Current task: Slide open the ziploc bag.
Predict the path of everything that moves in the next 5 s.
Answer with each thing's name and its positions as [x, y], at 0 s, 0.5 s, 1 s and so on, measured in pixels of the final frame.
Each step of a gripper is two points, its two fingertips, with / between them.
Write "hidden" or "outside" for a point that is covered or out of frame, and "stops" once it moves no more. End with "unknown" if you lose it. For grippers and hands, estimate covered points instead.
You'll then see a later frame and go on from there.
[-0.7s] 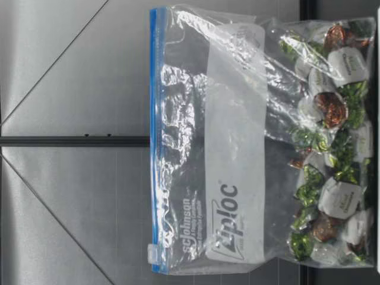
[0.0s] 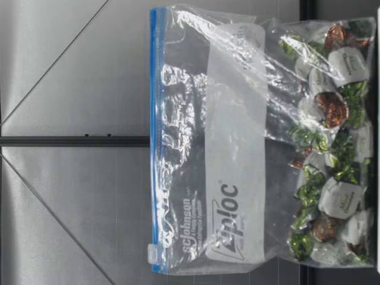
robot's right gripper: outside outside [22, 243]/[59, 222] [101, 275]/[126, 249] [128, 279]/[149, 253] [147, 270]/[154, 261] [152, 206]/[155, 204] [166, 92]/[169, 94] [162, 28]/[165, 32] [167, 10]/[170, 14] [166, 12]/[176, 25]

